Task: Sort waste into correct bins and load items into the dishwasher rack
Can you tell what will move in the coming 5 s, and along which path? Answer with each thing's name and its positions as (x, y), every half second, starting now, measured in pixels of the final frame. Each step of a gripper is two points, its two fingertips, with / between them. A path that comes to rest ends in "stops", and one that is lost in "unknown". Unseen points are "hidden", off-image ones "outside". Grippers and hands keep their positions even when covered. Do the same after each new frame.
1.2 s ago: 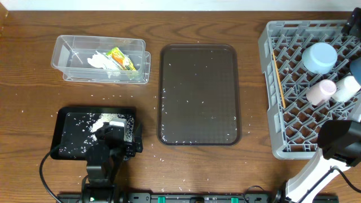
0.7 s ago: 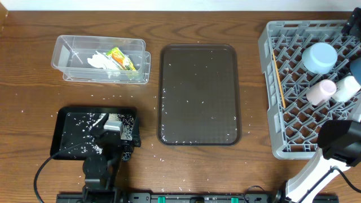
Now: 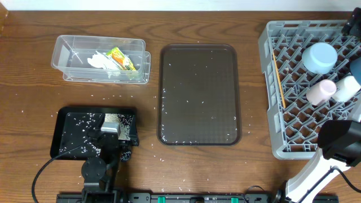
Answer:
right gripper: outside outside outside outside outside (311, 31)/(344, 37) (316, 56)/(350, 65) (285, 86)/(327, 87) (274, 105)/(311, 104) (269, 110)/(304, 107) (267, 112)/(299, 112)

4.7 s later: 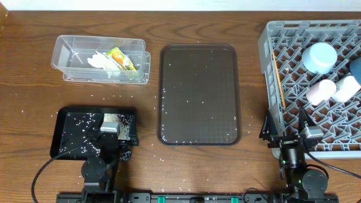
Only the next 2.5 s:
right gripper: (268, 110)/(302, 107) (266, 113)/(298, 114) stops

